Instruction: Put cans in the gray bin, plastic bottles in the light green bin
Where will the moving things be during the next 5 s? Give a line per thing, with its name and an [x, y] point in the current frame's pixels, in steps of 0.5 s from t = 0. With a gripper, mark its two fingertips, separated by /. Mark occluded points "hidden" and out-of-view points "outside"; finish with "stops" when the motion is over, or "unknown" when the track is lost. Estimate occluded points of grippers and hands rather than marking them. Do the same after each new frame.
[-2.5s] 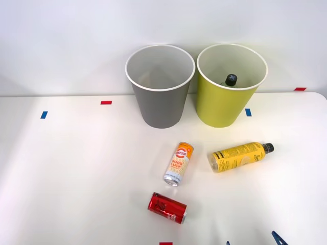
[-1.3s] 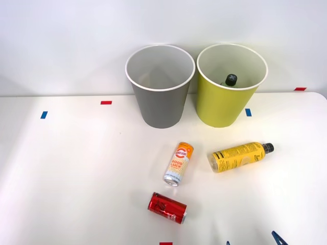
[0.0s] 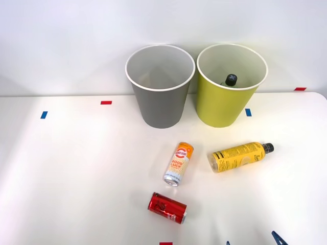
robot's right gripper: [230, 244]/[272, 235] [230, 244]/[272, 235] [236, 238]/[278, 230] [234, 214]/[273, 205] [229, 179]/[265, 170] [223, 170]/[256, 155] [237, 175]/[256, 143] [251, 178]/[250, 140] [243, 176]/[236, 141] [232, 175]/[227, 142] [231, 174]/[225, 142]

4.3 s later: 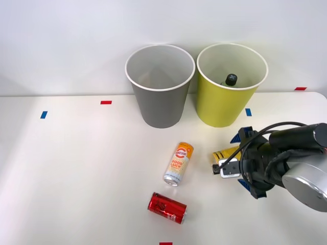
yellow plastic bottle: [239, 157] [239, 157] [239, 157] [239, 157] [239, 155] [220, 148] [220, 133] [227, 112] [236, 75] [239, 36] [236, 27]
robot's right gripper: [239, 178]/[232, 144] [230, 173]/[224, 141] [230, 175]/[224, 144] [226, 172]/[222, 150] [223, 161]/[223, 157] [207, 149]/[208, 146] [203, 128]/[205, 124] [215, 114]/[217, 111] [228, 63]/[231, 61] [234, 15]/[239, 13] [238, 1]/[242, 0]

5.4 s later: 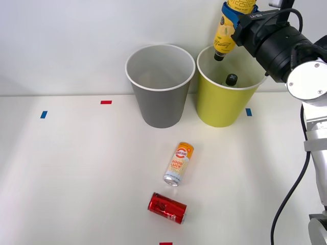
yellow plastic bottle: [234, 19] [225, 48] [219, 70] [216, 80] [214, 88] stops
robot's right gripper: [231, 2]/[235, 2] [223, 3]/[239, 1] [216, 6]/[249, 2] [227, 39]/[261, 32] [236, 78]/[270, 76] [236, 113]/[274, 110] [244, 138]/[284, 138] [253, 153]/[295, 153] [256, 158]/[301, 155] [255, 166]/[299, 167] [247, 187]/[289, 187]

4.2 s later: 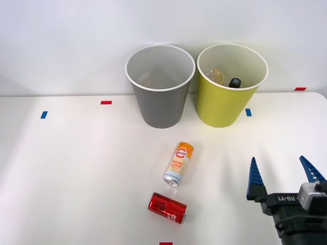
robot's right gripper: [256, 160]/[300, 159] [253, 173]/[297, 174] [240, 198]/[281, 195] [238, 228]/[282, 218] outside/[276, 242] stops

